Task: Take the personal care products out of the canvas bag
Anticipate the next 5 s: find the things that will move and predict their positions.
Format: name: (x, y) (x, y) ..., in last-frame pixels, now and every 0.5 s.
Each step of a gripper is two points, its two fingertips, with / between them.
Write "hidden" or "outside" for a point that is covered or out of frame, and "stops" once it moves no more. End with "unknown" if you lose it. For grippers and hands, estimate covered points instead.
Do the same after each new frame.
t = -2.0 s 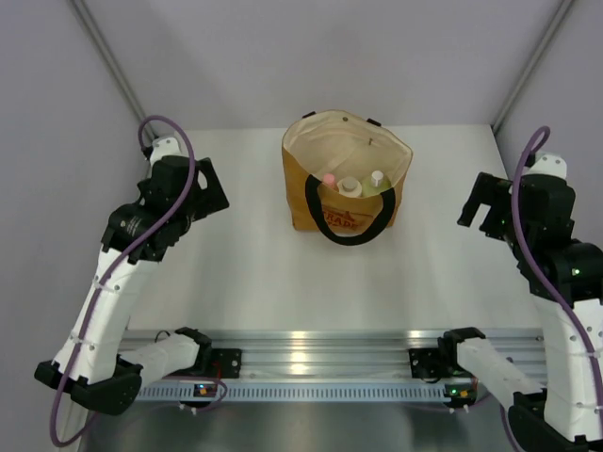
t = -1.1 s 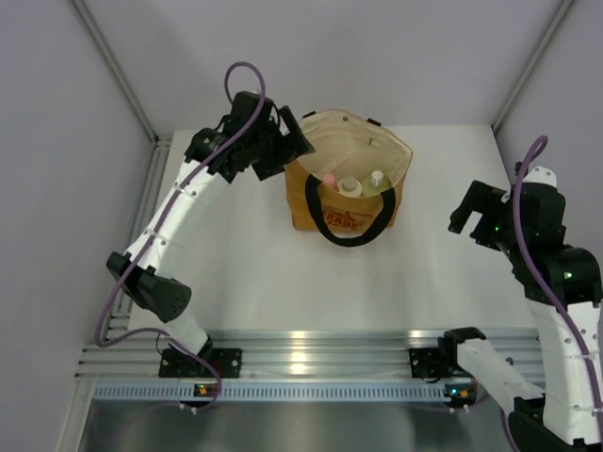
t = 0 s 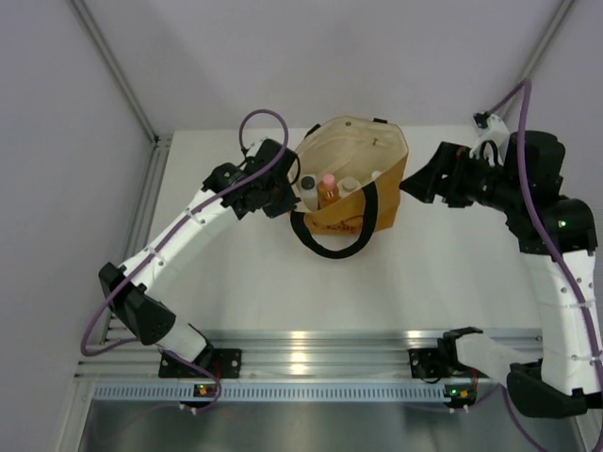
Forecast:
orange bottle with pink cap: (328, 195) (328, 197) (328, 197) (328, 197) (328, 198) (328, 198) (331, 195) (334, 182) (365, 173) (402, 198) (418, 247)
robot's left gripper: (294, 207)/(294, 207) (295, 218)/(295, 218) (287, 228)/(287, 228) (288, 220)/(288, 220) stops
robot's right gripper: (401, 183)/(428, 186) (327, 182)/(351, 178) (316, 179)/(339, 174) (317, 180)/(337, 174) (321, 187)/(336, 183) (323, 182)/(332, 180) (326, 182)/(335, 179) (331, 156)/(342, 153) (366, 136)/(379, 132) (420, 152)/(433, 150) (422, 219)/(434, 217)

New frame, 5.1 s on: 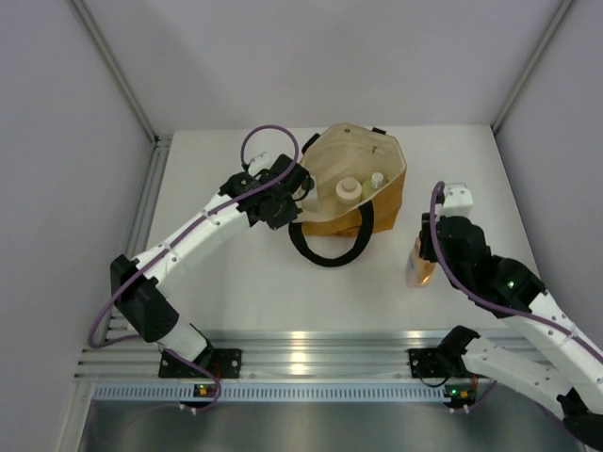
orange bottle with pink cap: (422, 261) (414, 267) stops
white bottle with dark cap: (309, 197) (309, 197) (309, 197) (309, 197) (309, 197) (309, 197) (309, 197) (309, 197) (311, 197) (317, 193) (324, 188)
robot's right gripper: (423, 231)/(435, 230) (419, 244)/(430, 244) (408, 240)/(428, 240) (402, 217)/(430, 216) (351, 180)/(377, 176) (305, 179)/(328, 175) (295, 187)/(320, 182) (298, 193)/(314, 191) (302, 192)/(316, 190) (307, 176)/(323, 174) (318, 171)/(334, 168)

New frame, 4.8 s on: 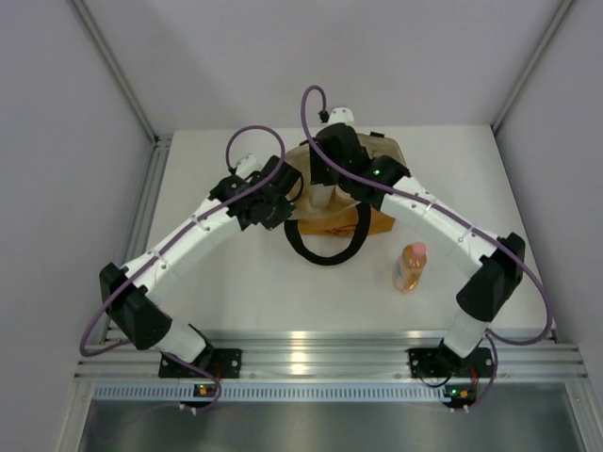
white bottle with dark cap: (322, 189) (328, 185) (335, 177) (354, 211) (368, 254) (375, 271) (374, 275) stops
robot's left gripper: (284, 215)/(284, 215) (284, 216)/(284, 216) (284, 217)/(284, 217) (285, 218)/(285, 218) (286, 219)/(286, 219) (286, 220)/(286, 220) (286, 219)/(286, 219) (287, 220)/(287, 220) (289, 220)/(289, 220) (293, 224)/(293, 224) (294, 226)/(294, 226)
robot's right gripper: (314, 169)/(330, 167) (324, 167)/(341, 163) (337, 165)/(355, 161) (356, 204)/(371, 197) (368, 252)/(382, 244) (369, 262)/(384, 254) (368, 268)/(382, 261) (357, 266)/(384, 254) (355, 221)/(392, 210) (324, 193)/(361, 187) (332, 185)/(362, 181)

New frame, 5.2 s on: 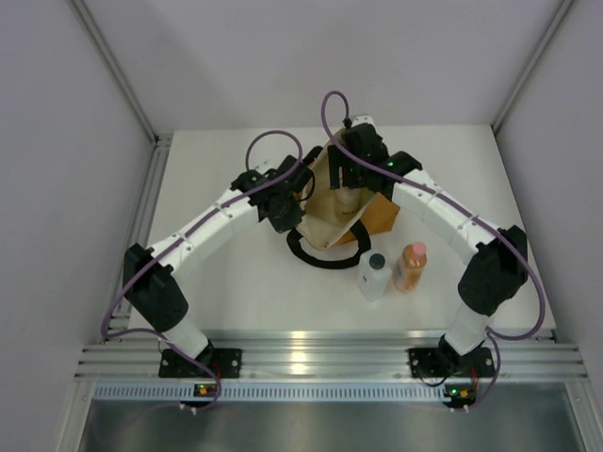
cream bottle with wide cap: (349, 196) (349, 196) (348, 197) (348, 199) (348, 199) (345, 199) (341, 198) (338, 196) (337, 194) (335, 201) (326, 244)
robot's right gripper: (335, 180)/(363, 177) (337, 182)/(358, 178) (339, 184)/(357, 180) (343, 190)/(356, 187) (343, 189)/(356, 187) (340, 191)/(353, 188) (333, 189)/(345, 185) (335, 183)/(348, 178) (336, 177)/(349, 171) (333, 181)/(345, 172) (315, 240)/(324, 228)

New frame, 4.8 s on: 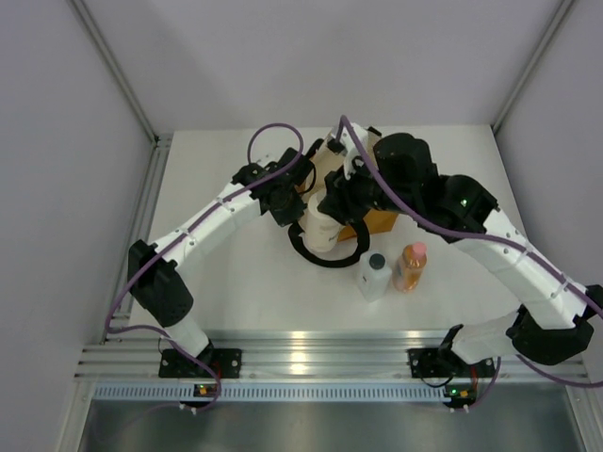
cream bottle with wide cap: (324, 221) (329, 270) (331, 278) (332, 283) stops
robot's right gripper: (320, 206)/(330, 195) (322, 263)/(330, 251) (329, 276)/(336, 265) (327, 278)/(335, 268) (321, 277)/(336, 260) (315, 236)/(335, 220) (338, 185)/(361, 181) (362, 199)/(383, 197) (370, 188)/(393, 186) (369, 179)/(392, 179) (373, 182)/(393, 183)

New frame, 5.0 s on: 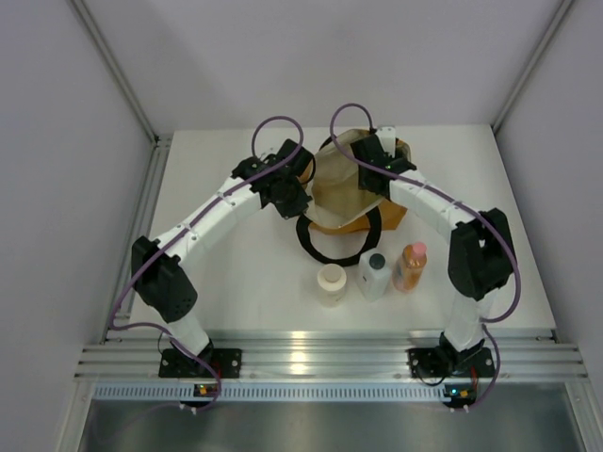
pale green bottle with white cap: (373, 193) (373, 193) (373, 195) (361, 200) (352, 203) (347, 200) (343, 195) (340, 189) (338, 187) (317, 197) (288, 225)
robot's left gripper: (303, 212)/(303, 212) (303, 213)/(303, 213) (303, 213)/(303, 213) (303, 213)/(303, 213) (303, 214)/(303, 214) (302, 214)/(302, 214) (303, 213)/(303, 213) (294, 209)/(311, 199) (281, 194)/(312, 175) (220, 162)/(255, 141) (149, 163)/(186, 136)
robot's right gripper: (373, 182)/(392, 183) (376, 177)/(385, 177) (369, 182)/(378, 181) (356, 189)/(365, 187) (344, 194)/(353, 191) (336, 194)/(344, 191) (337, 182)/(347, 178) (337, 166)/(347, 160) (335, 163)/(345, 157) (314, 174)/(323, 166) (274, 213)/(281, 202)

